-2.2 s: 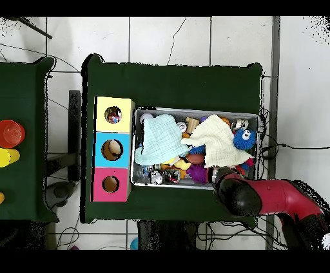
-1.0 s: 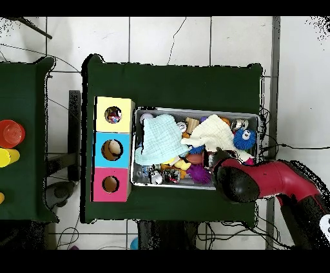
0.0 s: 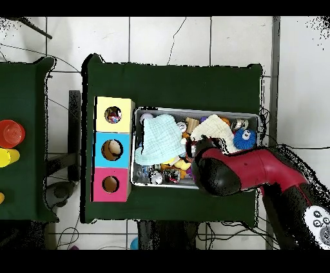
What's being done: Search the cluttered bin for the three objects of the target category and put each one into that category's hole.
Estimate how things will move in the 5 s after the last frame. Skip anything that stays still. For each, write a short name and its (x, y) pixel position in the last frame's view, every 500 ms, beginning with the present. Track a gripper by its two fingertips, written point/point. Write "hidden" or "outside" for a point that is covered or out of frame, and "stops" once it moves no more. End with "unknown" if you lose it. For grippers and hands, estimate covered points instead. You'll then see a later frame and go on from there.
robot gripper: (191, 140)/(208, 139) (178, 139)/(195, 136) (167, 144)/(184, 141) (154, 150)/(171, 147) (145, 156)/(162, 151) (149, 156)/(166, 152) (168, 150)/(185, 149) (168, 147)/(186, 148) (158, 151)/(175, 151) (150, 160)/(167, 159) (151, 163)/(168, 161)

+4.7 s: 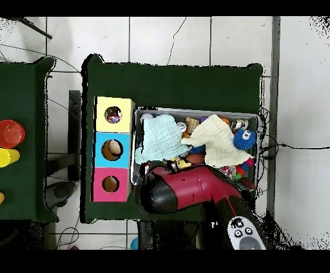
robot gripper: (149, 164)/(166, 162) (152, 163)/(169, 161) (157, 155)/(174, 154) (155, 144)/(171, 143) (151, 142)/(166, 141) (154, 147)/(169, 146) (156, 147)/(170, 146) (157, 146)/(171, 144) (160, 144)/(166, 143) stops

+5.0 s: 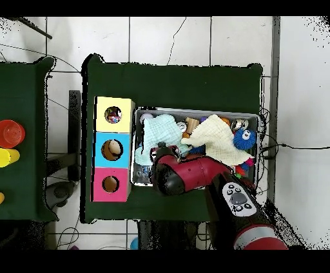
light blue cloth: (160, 141) (160, 140) (157, 136) (155, 135) (155, 135) (154, 133) (153, 132) (153, 131) (158, 126) (173, 138) (164, 151)
robot gripper: (160, 143)/(164, 143) (158, 141)/(163, 140) (154, 135)/(159, 134) (149, 136)/(163, 133) (148, 135)/(162, 132) (149, 131)/(160, 129) (150, 129)/(157, 127) (151, 128)/(156, 127) (157, 127)/(163, 126) (171, 143)/(177, 142) (162, 156)/(168, 154)

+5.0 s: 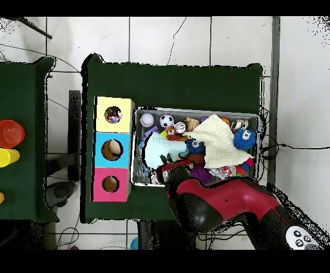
light blue cloth: (164, 151) (158, 164) (152, 175) (138, 168) (136, 165) (145, 163) (149, 164) stops
robot gripper: (162, 156)/(168, 154) (157, 170)/(163, 168) (149, 179)/(155, 176) (134, 174)/(139, 170) (135, 169)/(140, 165) (141, 166)/(147, 162) (145, 165)/(151, 162) (144, 168)/(156, 162) (149, 169)/(164, 162) (179, 162)/(195, 160) (210, 163)/(227, 164)

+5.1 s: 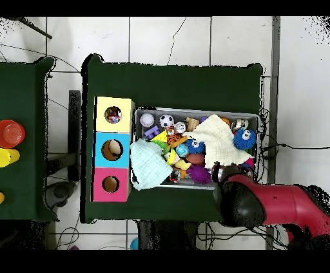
robot gripper: (217, 164)/(234, 165) (225, 165)/(242, 167) (216, 164)/(232, 163) (211, 161)/(227, 158) (212, 160)/(227, 155) (213, 156)/(227, 151) (213, 151)/(226, 147) (214, 151)/(227, 146) (217, 149)/(229, 145) (221, 148)/(227, 146) (222, 148)/(227, 146)

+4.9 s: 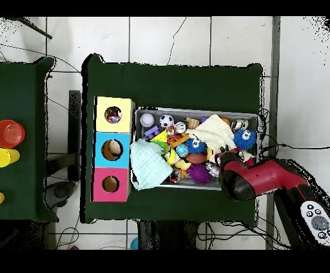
cream cloth: (220, 141) (220, 141) (219, 138) (215, 136) (194, 138) (184, 140) (179, 140) stops
robot gripper: (222, 148)/(227, 146) (222, 147)/(227, 146) (224, 145)/(229, 143) (217, 144)/(222, 142) (192, 145)/(196, 141) (176, 148)/(181, 144) (170, 149)/(182, 144) (174, 155)/(187, 149) (185, 167)/(198, 160) (197, 175)/(212, 169) (206, 176)/(221, 172)

